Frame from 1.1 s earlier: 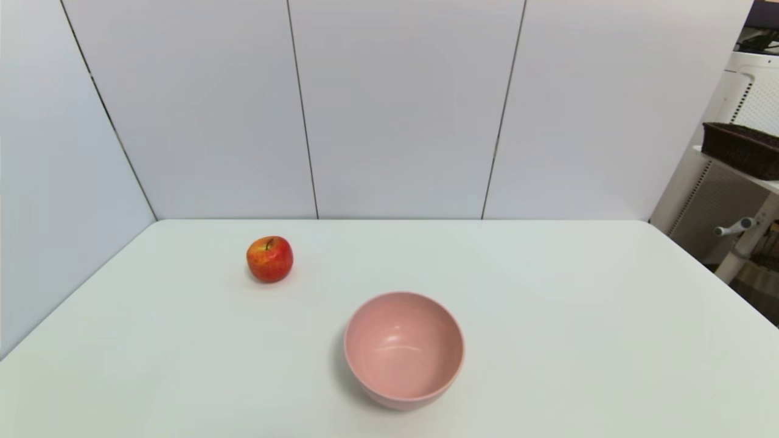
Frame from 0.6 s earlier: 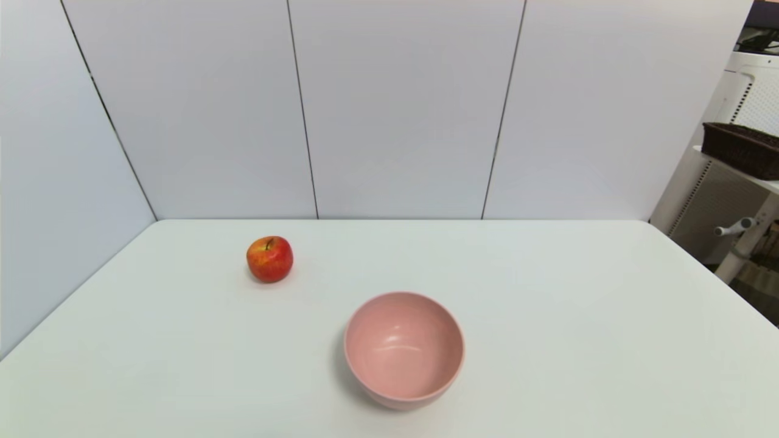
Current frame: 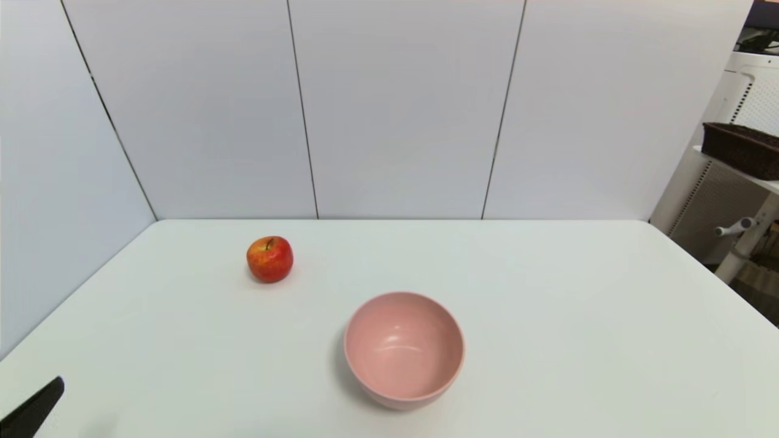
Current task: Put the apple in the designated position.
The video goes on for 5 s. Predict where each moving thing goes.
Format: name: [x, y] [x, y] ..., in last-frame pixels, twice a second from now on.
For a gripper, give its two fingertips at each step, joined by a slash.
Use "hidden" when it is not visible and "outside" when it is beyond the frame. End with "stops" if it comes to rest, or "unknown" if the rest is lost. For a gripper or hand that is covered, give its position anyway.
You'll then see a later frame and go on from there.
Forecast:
red apple: [270, 259] [270, 259] [270, 259] [270, 259] [271, 252] [292, 230] [379, 200] [495, 207] hidden hidden hidden
robot's left gripper: outside/[51, 385] [135, 227]/[206, 237] [232, 219]/[284, 228] [248, 242]/[295, 251] [258, 253]/[292, 260] [274, 219]/[305, 226] [365, 185]/[396, 196] [501, 196]/[552, 212] [522, 238]/[584, 254] [522, 299]/[587, 318] [508, 332]/[571, 353]

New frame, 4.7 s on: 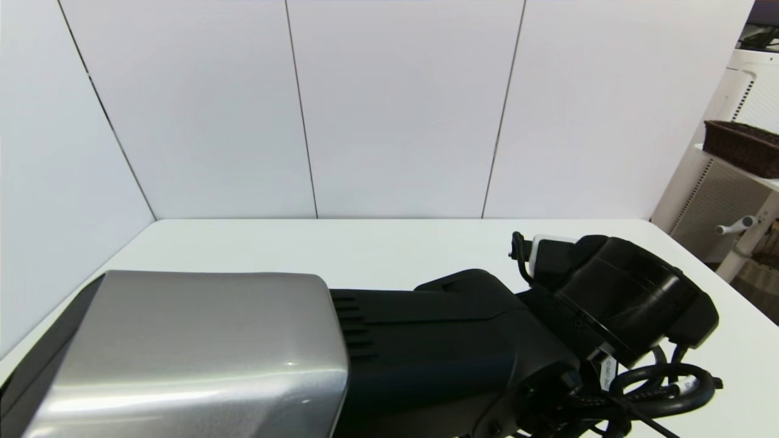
robot's left gripper: [519, 325]/[585, 345] [507, 337]/[568, 357] [502, 342]/[569, 366] [505, 330]/[585, 359] [509, 266]/[599, 301] [443, 183]/[513, 207] [332, 171]/[386, 192] [121, 198]/[200, 225] outside/[60, 389] outside outside

